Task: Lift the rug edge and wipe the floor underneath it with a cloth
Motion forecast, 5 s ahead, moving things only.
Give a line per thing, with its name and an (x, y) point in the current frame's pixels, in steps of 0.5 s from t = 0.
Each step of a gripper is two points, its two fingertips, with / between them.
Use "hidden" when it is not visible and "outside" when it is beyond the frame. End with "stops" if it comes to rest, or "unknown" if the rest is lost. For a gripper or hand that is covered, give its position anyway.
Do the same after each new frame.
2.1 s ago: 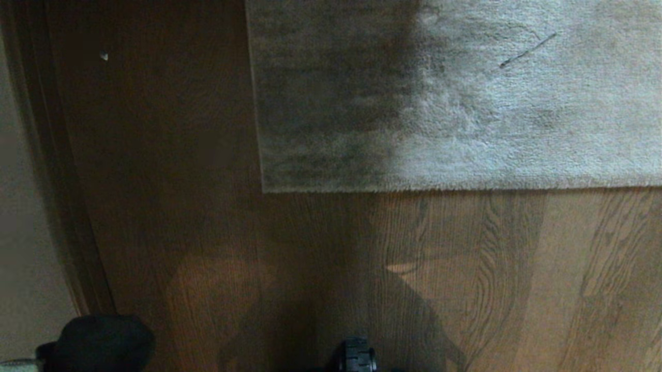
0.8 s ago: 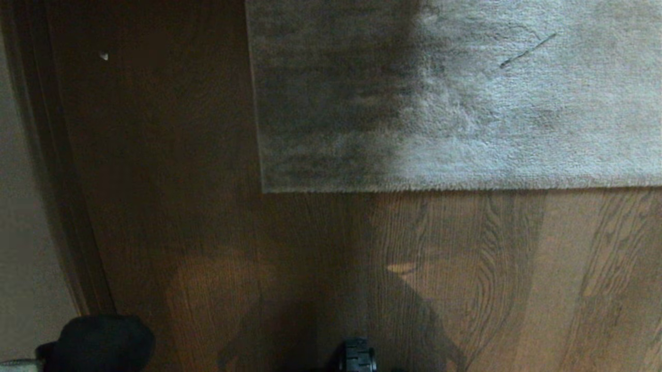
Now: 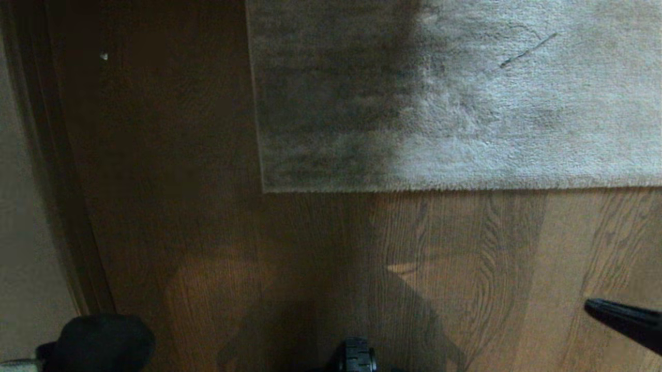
robot's right gripper: (562, 300)/(563, 299) (465, 326)/(465, 325) (412, 269)/(413, 268) (416, 255)/(417, 255) (391, 234)/(416, 241) (369, 221)/(404, 231) (347, 209)/(385, 221) (323, 206)/(363, 217) (310, 206)/(351, 214) (303, 201)/(344, 208) (299, 196)/(339, 201)

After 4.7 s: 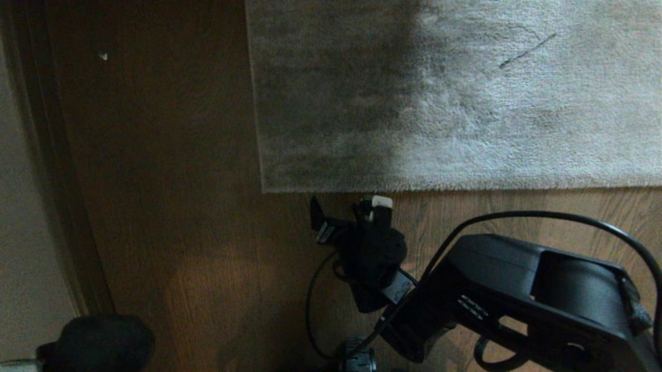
robot's right gripper: (300, 200)/(341, 206) (302, 190)/(341, 196) (305, 178)/(342, 184) (305, 173)/(342, 180) (302, 163)/(342, 169) (284, 161)/(328, 166) (274, 163)/(321, 167) (281, 147)/(329, 153) (283, 140)/(333, 147) (282, 139)/(333, 149) (286, 134)/(332, 150)

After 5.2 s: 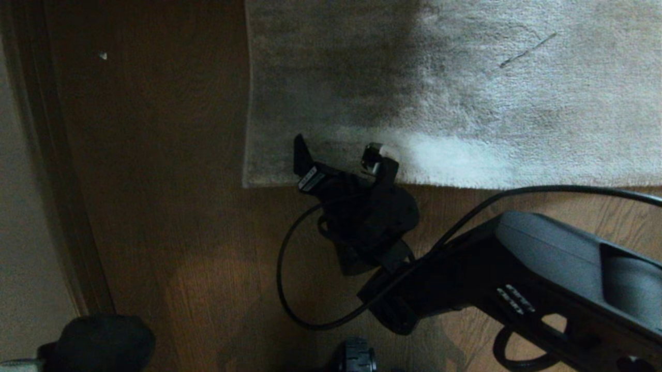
grey rug: (455, 93) (455, 94) (455, 94) (455, 94) (455, 94) (456, 93) (459, 91) (463, 88) (473, 83) (480, 79) (480, 78)
robot's right gripper: (282, 136)/(328, 153) (262, 146)/(310, 161) (249, 157)/(300, 169) (248, 162)/(299, 173) (254, 167)/(295, 175) (272, 174)/(280, 175) (275, 170)/(282, 172) (291, 141)/(298, 143) (307, 100)/(313, 104) (302, 79)/(310, 84) (297, 66)/(305, 73)

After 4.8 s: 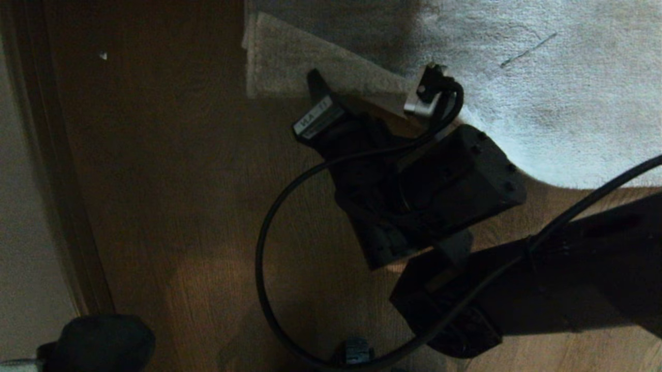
grey rug: (479, 79) (482, 77) (483, 77) (482, 77) (486, 76) (489, 76) stops
grey and black cloth: (91, 350) (91, 350) (91, 350) (94, 350) (91, 345) (96, 342) (101, 338) (113, 328) (156, 289) (215, 247) (265, 217)
robot's left gripper: outside outside outside outside outside outside outside (78, 355)/(84, 358) (128, 299)/(132, 302) (208, 245)/(211, 247) (265, 214)/(269, 214)
robot's right gripper: (297, 74)/(305, 80) (301, 59)/(309, 66) (305, 57)/(313, 65) (301, 59)/(310, 66) (311, 48)/(318, 55) (331, 38)/(338, 45) (338, 2)/(344, 10) (336, 2)/(342, 10) (337, 12)/(343, 20) (350, 16)/(356, 23) (351, 26)/(357, 32)

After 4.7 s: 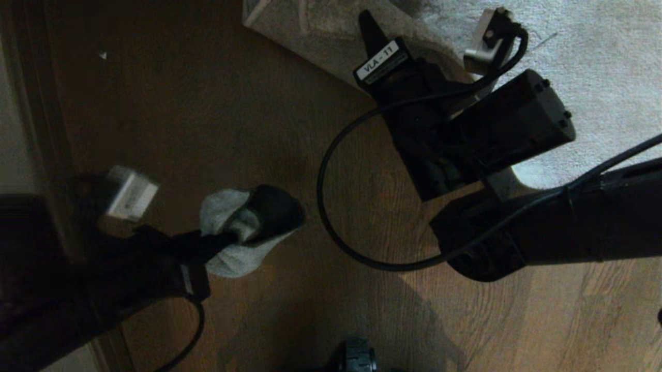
grey and black cloth: (247, 226) (281, 209) (314, 192) (302, 171) (290, 150) (276, 130) (236, 133) (267, 171) (310, 213) (301, 193) (285, 163)
robot's left gripper: (237, 228)/(241, 229) (284, 212)/(288, 212) (307, 198)/(311, 198) (317, 174)/(321, 173) (293, 160)/(296, 159) (264, 135)/(267, 134) (225, 136)/(229, 135) (238, 190)/(242, 189) (300, 224)/(304, 223) (333, 201)/(337, 201) (286, 169)/(289, 168)
robot's right gripper: (352, 21)/(358, 28) (353, 27)/(359, 33) (361, 26)/(367, 32) (362, 29)/(367, 35) (363, 30)/(368, 36) (361, 33)/(366, 38) (361, 32)/(366, 38) (361, 33)/(366, 39) (361, 34)/(366, 40) stops

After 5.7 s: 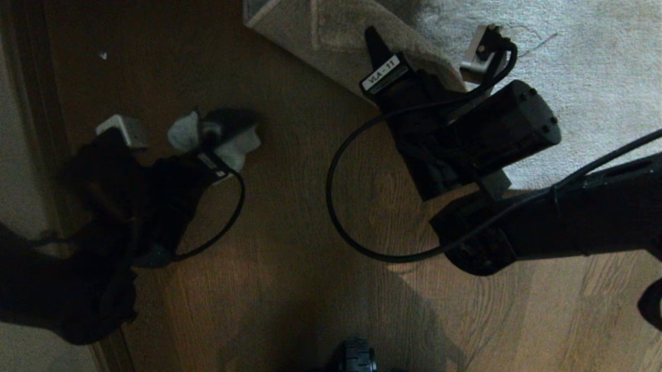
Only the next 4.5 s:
grey and black cloth: (216, 137) (227, 178) (266, 150) (298, 160) (268, 134) (239, 109) (265, 131) (296, 157) (320, 175) (298, 151)
robot's left gripper: (207, 147)/(210, 145) (216, 182)/(220, 181) (260, 158)/(263, 156) (295, 168)/(299, 167) (274, 141)/(277, 139) (231, 115)/(234, 113) (207, 136)/(211, 134) (267, 185)/(270, 184) (318, 180)/(322, 179) (284, 154)/(288, 153)

